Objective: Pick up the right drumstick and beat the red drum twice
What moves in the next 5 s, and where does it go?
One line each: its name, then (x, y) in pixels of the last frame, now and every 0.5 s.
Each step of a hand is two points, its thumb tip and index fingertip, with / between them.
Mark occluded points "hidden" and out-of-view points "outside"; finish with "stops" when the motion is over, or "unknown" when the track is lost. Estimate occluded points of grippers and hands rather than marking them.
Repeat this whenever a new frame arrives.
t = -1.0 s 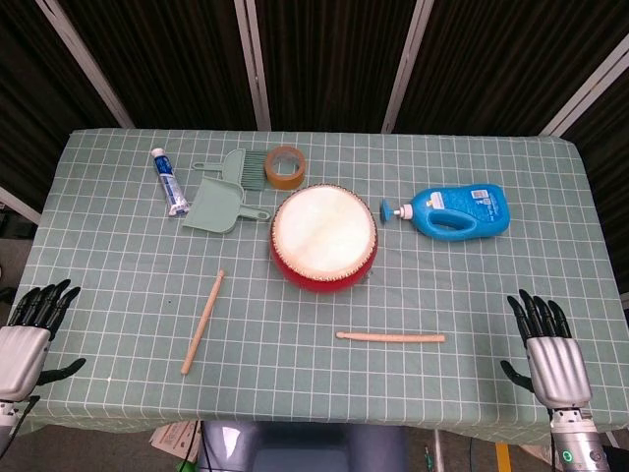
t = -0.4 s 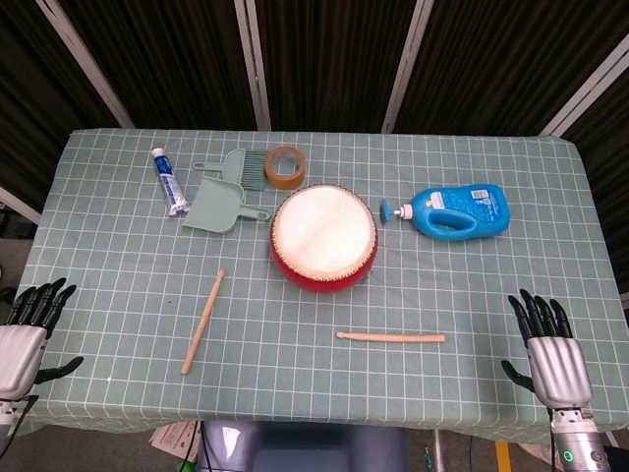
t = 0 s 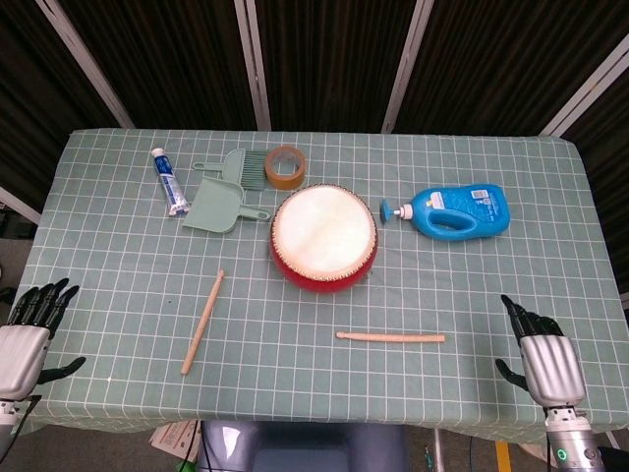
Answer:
wooden drumstick: (391, 337) (391, 337) (391, 337) (391, 337) (391, 336) (388, 335) (396, 321) (417, 289) (426, 227) (404, 209) (383, 255)
right robot hand: (496, 360)/(502, 295) (461, 358)/(462, 329) (435, 349)/(437, 333) (428, 347)/(429, 333) (422, 343)/(421, 331) (420, 340)/(418, 329) (430, 327)/(429, 316) (454, 299)/(455, 289) (458, 249)/(462, 239) (429, 235)/(434, 226) (413, 267)/(414, 256)

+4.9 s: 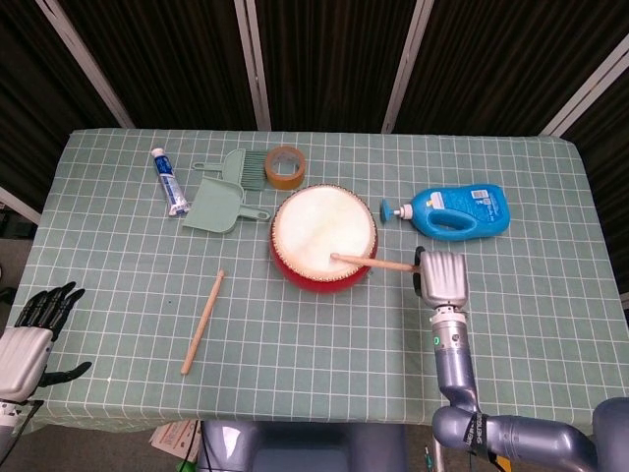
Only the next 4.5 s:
wooden drumstick: (387, 265) (370, 228) (394, 198) (391, 198) (376, 223) (384, 262) (413, 308) (415, 324) (406, 325) (390, 304)
right robot hand: (417, 274)/(417, 264) (403, 245)/(405, 234) (417, 222)/(422, 213) (414, 225)/(419, 216) (408, 239)/(410, 228) (421, 268)/(421, 257) (449, 311)/(449, 301) (450, 331)/(450, 321) (446, 346)/(446, 313) (451, 352)/(451, 298)

